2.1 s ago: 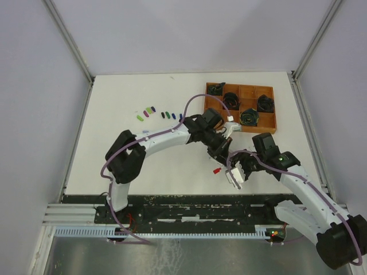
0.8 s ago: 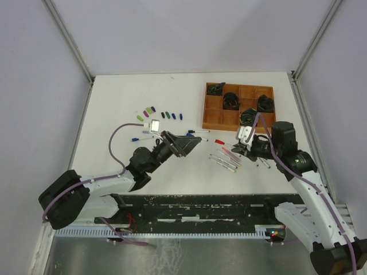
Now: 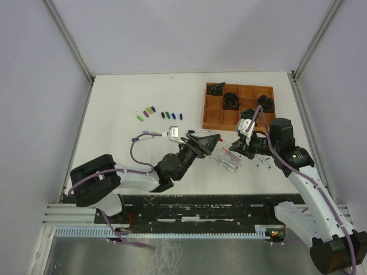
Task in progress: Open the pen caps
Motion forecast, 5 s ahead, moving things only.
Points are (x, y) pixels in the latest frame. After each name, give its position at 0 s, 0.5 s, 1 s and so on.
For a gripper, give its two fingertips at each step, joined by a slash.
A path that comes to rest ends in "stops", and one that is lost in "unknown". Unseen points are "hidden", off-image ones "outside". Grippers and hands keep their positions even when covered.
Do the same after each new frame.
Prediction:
white pen body with red tip: (231, 144) (229, 146) (227, 146) (225, 147) (233, 138) (245, 133) (249, 133) (249, 133) (249, 133) (249, 133) hidden
red pen cap: (219, 139) (218, 140) (195, 122) (172, 104) hidden hidden hidden hidden (186, 118) stops
robot's left gripper: (212, 137)/(219, 134) (217, 135)/(221, 133) (220, 135)/(221, 134) (184, 104)/(185, 104) (172, 93)/(172, 92) (185, 99)/(186, 98) (187, 110)/(188, 110) (186, 112)/(187, 112) (185, 112)/(188, 113) stops
robot's right gripper: (230, 146)/(230, 146) (228, 147)/(228, 147) (228, 147)/(228, 147) (228, 147)/(228, 147) (235, 141)/(235, 141) (248, 136)/(248, 136) (251, 137)/(251, 137) (251, 137)/(251, 137) (251, 137)/(251, 137) (251, 137)/(251, 137) (265, 143)/(265, 143)

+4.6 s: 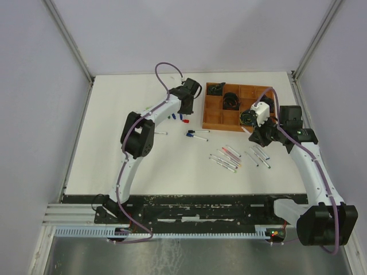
white pen body with red tip: (249, 133) hidden (270, 153) (267, 150) stops
robot's left gripper: (184, 113)/(187, 113) (180, 109)/(187, 110) (169, 108)/(183, 110) (168, 106)/(181, 108) (167, 106)/(181, 108) (165, 108)/(179, 109) (170, 125)/(181, 123) (163, 129)/(170, 123) (156, 136)/(161, 129) (157, 138)/(161, 132) (158, 137)/(160, 134)
robot's right gripper: (251, 137)/(251, 137) (270, 147)/(270, 147) (273, 156)/(273, 156) (269, 151)/(271, 150) (268, 153)/(272, 151) (268, 150)/(272, 148) (251, 132)/(254, 128) (242, 139)/(245, 136) stops

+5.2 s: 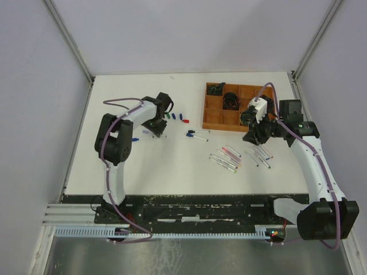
white marker body: (157, 134) (157, 134) (160, 134) (167, 135) (195, 139) (217, 140) (225, 138) (229, 138) (231, 138) (232, 142) (232, 147)
lavender pen cap: (146, 132) hidden hidden hidden (193, 126) (217, 127) (224, 124) (228, 124) (230, 124) (229, 130) (228, 135)
robot's left gripper: (158, 137)/(160, 134) (159, 136)/(160, 135) (158, 139)/(159, 138) (165, 137)/(166, 136) (198, 144)/(199, 144) (219, 144)/(220, 145) (227, 141)/(227, 142) (231, 140)/(231, 141) (233, 140)/(234, 141) (219, 147)/(228, 159) (211, 122)/(221, 132)
robot's right gripper: (243, 138)/(246, 134) (243, 138)/(246, 134) (243, 138)/(246, 134) (239, 139)/(242, 135) (229, 143)/(231, 137) (227, 140)/(229, 131) (225, 137)/(227, 129) (225, 134)/(227, 130) (224, 134)/(225, 134) (225, 137)/(225, 137) (225, 145)/(225, 145)

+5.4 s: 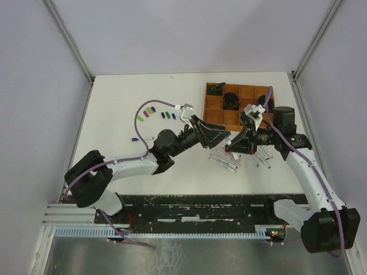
white marker body: (233, 150) (233, 150) (232, 150) (232, 148) (231, 146) (235, 143) (239, 140) (240, 139) (240, 139) (240, 139) (246, 138)
lavender pen cap: (228, 139) (227, 139) (227, 139) (218, 126) (193, 90) (188, 92) (190, 105) (195, 113) (195, 116) stops
robot's left gripper: (226, 128)/(230, 132) (232, 131)/(233, 133) (232, 131)/(233, 132) (230, 127)/(231, 128) (195, 81)/(196, 81) (187, 82)/(188, 81) (190, 104)/(191, 103) (194, 115)/(195, 114) (194, 118)/(195, 117) (193, 118)/(195, 117) (195, 104)/(198, 102)
robot's right gripper: (225, 147)/(225, 147) (225, 147)/(225, 147) (224, 146)/(224, 146) (224, 145)/(224, 145) (224, 142)/(224, 142) (229, 140)/(229, 140) (234, 136)/(234, 136) (234, 137)/(234, 137) (234, 137)/(234, 137) (234, 137)/(234, 137) (239, 136)/(239, 136)

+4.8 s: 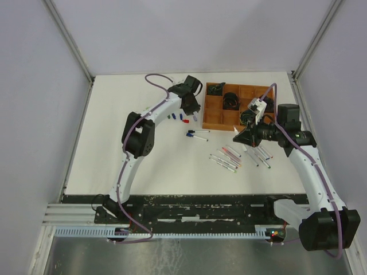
white marker body: (241, 139) (259, 135) (276, 145) (277, 146) (274, 148) stops
robot's left gripper: (194, 113)/(197, 112) (171, 106)/(183, 104) (146, 122)/(163, 123) (143, 126)/(160, 128) (143, 126)/(160, 127) (143, 126)/(160, 127) (143, 125)/(159, 126) (150, 134)/(160, 127) (140, 141)/(144, 134) (138, 141)/(142, 135) (141, 144)/(144, 138)
robot's right gripper: (235, 137)/(235, 137) (255, 134)/(255, 134) (272, 144)/(272, 144) (274, 147)/(274, 147) (272, 147)/(275, 145) (272, 147)/(275, 144) (258, 129)/(262, 125) (241, 136)/(244, 132) stops

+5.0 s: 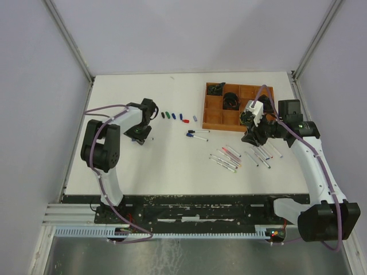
white pen with blue cap: (142, 139) (143, 140) (144, 142) (170, 135) (195, 131) (211, 132) (220, 134) (221, 135) stops
robot's left gripper: (140, 144)/(144, 138) (143, 141)/(143, 141) (144, 142)/(144, 142) (173, 137)/(173, 137) (199, 130)/(199, 130) (213, 133)/(213, 133) (222, 135)/(222, 135) (221, 135)/(225, 138) (211, 124)/(219, 131) (221, 126)/(223, 128) (223, 127)/(223, 127)
robot's right gripper: (242, 139)/(244, 134) (242, 139)/(244, 134) (240, 141)/(243, 136) (230, 148)/(233, 139) (226, 146)/(227, 137) (223, 147)/(223, 137) (220, 149)/(220, 141) (220, 145)/(220, 145) (220, 147)/(220, 147) (220, 148)/(220, 148) (220, 151)/(220, 145)

